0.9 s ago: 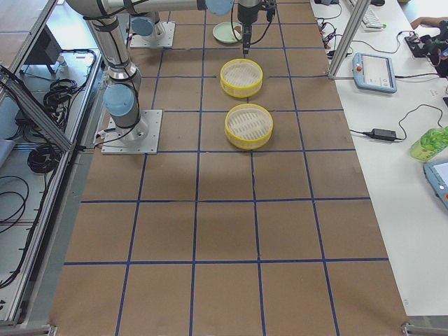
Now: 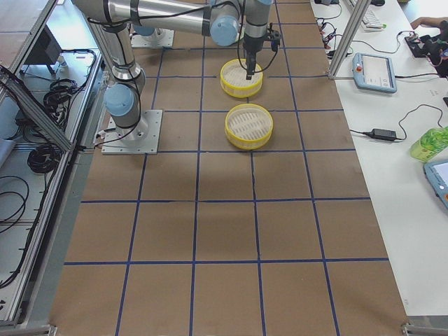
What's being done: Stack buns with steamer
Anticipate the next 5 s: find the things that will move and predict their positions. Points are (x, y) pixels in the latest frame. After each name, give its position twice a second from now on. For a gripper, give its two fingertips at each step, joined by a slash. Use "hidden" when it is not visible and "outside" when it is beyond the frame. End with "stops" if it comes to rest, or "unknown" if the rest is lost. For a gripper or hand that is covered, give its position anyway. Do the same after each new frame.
yellow steamer basket: (249, 127) (249, 127) (249, 127) (249, 127) (249, 123) (250, 118) (252, 100) (249, 79) (244, 69) stops
white bun: hidden (236, 35) (236, 35) (236, 35) (238, 41) (240, 50) hidden hidden hidden hidden hidden
left gripper: outside (237, 22)/(237, 18) (237, 35)/(237, 31) (236, 37)/(236, 32) (237, 42)/(237, 38) (240, 50)/(240, 46) (237, 58)/(237, 54) (240, 47)/(240, 43) (243, 36)/(243, 32) (243, 33)/(243, 28) outside
right gripper: (249, 79)/(249, 75) (250, 131)/(250, 126) (251, 149)/(251, 143) (252, 147)/(252, 143) (253, 142)/(253, 138) (254, 135)/(254, 132) (254, 117)/(254, 113) (250, 95)/(250, 91) (245, 84)/(245, 81) (243, 83)/(243, 79) (242, 79)/(242, 75)

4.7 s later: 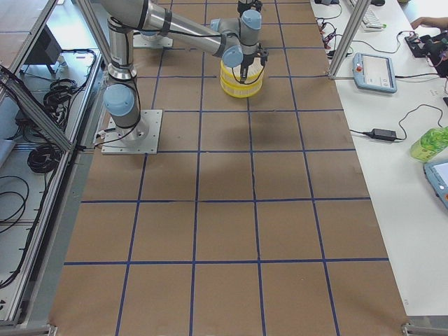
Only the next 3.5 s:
brown bun: hidden hidden hidden (241, 59) (241, 67) (240, 73) stops
right gripper: (242, 83)/(242, 79) (242, 74)/(242, 70) (242, 65)/(242, 61) (241, 59)/(241, 54) stops

